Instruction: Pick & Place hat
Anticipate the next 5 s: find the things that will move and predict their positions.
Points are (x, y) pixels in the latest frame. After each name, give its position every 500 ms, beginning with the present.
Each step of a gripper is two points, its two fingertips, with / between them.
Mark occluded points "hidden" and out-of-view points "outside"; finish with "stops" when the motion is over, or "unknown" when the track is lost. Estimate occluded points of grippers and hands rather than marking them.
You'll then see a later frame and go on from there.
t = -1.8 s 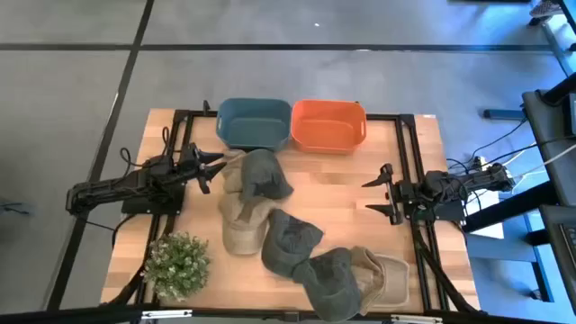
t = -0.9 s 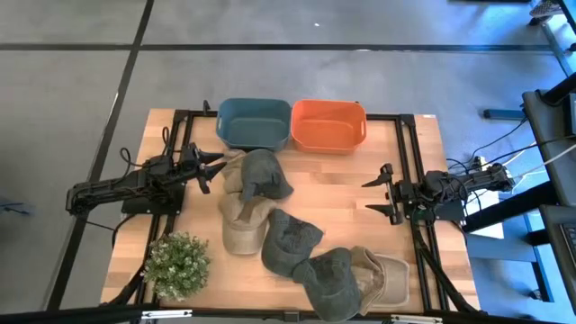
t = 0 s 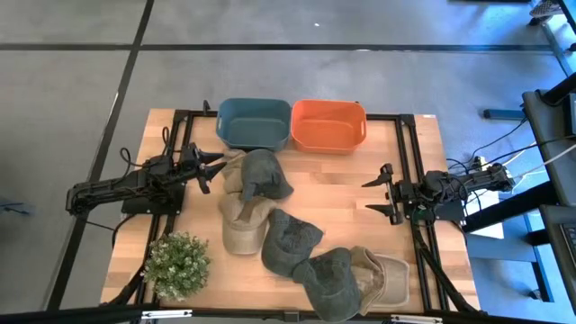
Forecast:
robot's right gripper: (365, 205)/(362, 187) (365, 205)/(362, 187) (362, 178)/(367, 162) (362, 178)/(367, 162) (362, 178)/(367, 162) (362, 178)/(367, 162) (365, 178)/(368, 162) (366, 182)/(366, 167) (356, 180)/(357, 165) (320, 192)/(325, 174) (298, 214)/(299, 198)

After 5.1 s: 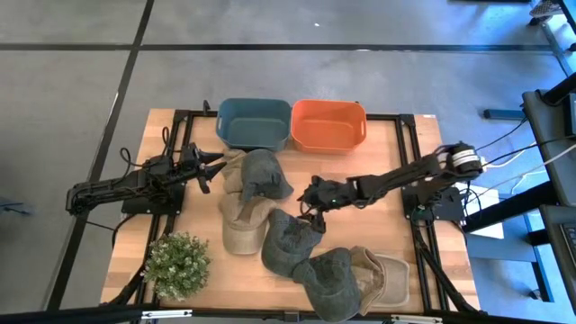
dark gray cap: (290, 243) (290, 243) (289, 238) (301, 224) (313, 147) (329, 124) (332, 115) (329, 120) stops
robot's right gripper: (297, 218)/(298, 202) (300, 227)/(299, 211) (301, 220)/(301, 212) (312, 205)/(312, 202) (326, 154)/(327, 151) (340, 104)/(341, 101) (338, 107)/(339, 105) (329, 109)/(330, 106) stops

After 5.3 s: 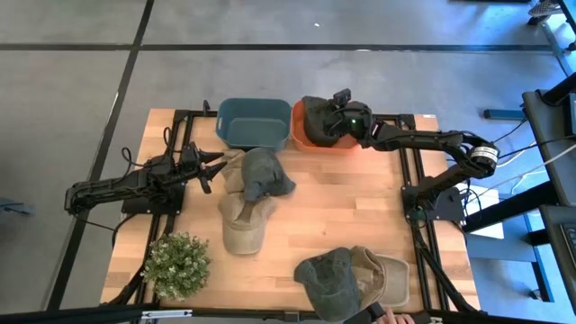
dark gray cap: (329, 283) (329, 283) (329, 283) (329, 283) (329, 283) (329, 283) (329, 283) (329, 283) (329, 283) (328, 279) (327, 267)
robot's right gripper: (329, 103)/(329, 100) (331, 97)/(331, 94) (330, 99)/(331, 91) (330, 93)/(332, 84) (335, 94)/(339, 86) (308, 134)/(313, 124) (305, 226)/(303, 214) (315, 255)/(312, 244) (320, 265)/(317, 255) (323, 255)/(322, 249) (321, 239)/(321, 237)

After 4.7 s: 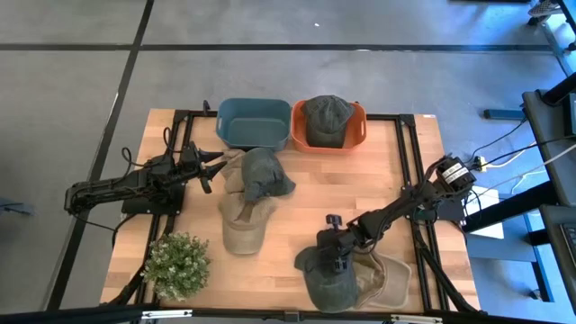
dark gray cap: (328, 276) (326, 259) (327, 218) (331, 163) (330, 137) (329, 111) (326, 109) (324, 122) (324, 110) (324, 121) (322, 120)
tan cap: (375, 278) (372, 274) (369, 270) stops
robot's right gripper: (323, 248)/(323, 241) (322, 234)/(322, 232) (327, 206)/(327, 206) (329, 151)/(329, 150) (342, 108)/(342, 108) (336, 91)/(336, 91) (331, 96)/(331, 96) (327, 101)/(327, 101) (325, 95)/(325, 95) (323, 104)/(323, 104) (319, 100)/(319, 100)

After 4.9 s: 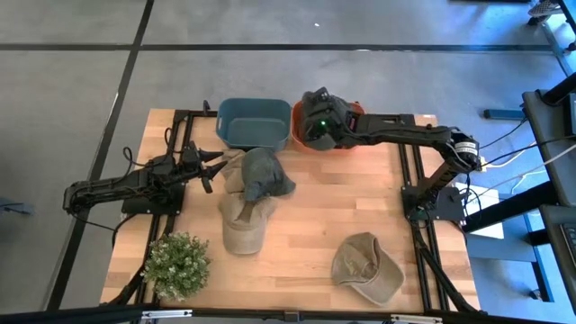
robot's right gripper: (320, 102)/(320, 102) (324, 97)/(324, 97) (330, 97)/(330, 97) (330, 95)/(330, 95) (330, 109)/(330, 109) (327, 113)/(327, 112) (331, 109)/(330, 102) (320, 137)/(321, 126) (327, 219)/(325, 209) (346, 244)/(350, 234) (348, 253)/(354, 244)

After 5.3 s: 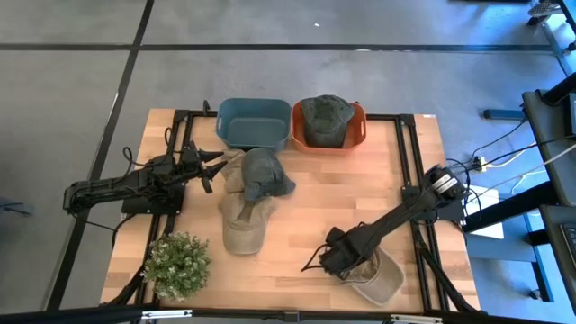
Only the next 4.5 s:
tan cap: (367, 268) (366, 269) (363, 264) (339, 229) (320, 214) (304, 212) (305, 214) (304, 213) (296, 202) (288, 188)
robot's left gripper: (224, 154)/(227, 161) (224, 154)/(227, 161) (224, 154)/(227, 161) (229, 162)/(229, 171) (253, 173)/(251, 184) (285, 199)/(281, 210) (295, 203)/(291, 214) (293, 210)/(290, 215) (292, 210)/(292, 211) (286, 187)/(286, 189)
robot's right gripper: (349, 259)/(354, 250) (344, 258)/(349, 250) (343, 243)/(344, 242) (331, 217)/(331, 217) (302, 225)/(302, 225) (295, 217)/(295, 217) (296, 217)/(296, 217) (295, 216)/(295, 215) (293, 209)/(292, 206) (313, 180)/(314, 170)

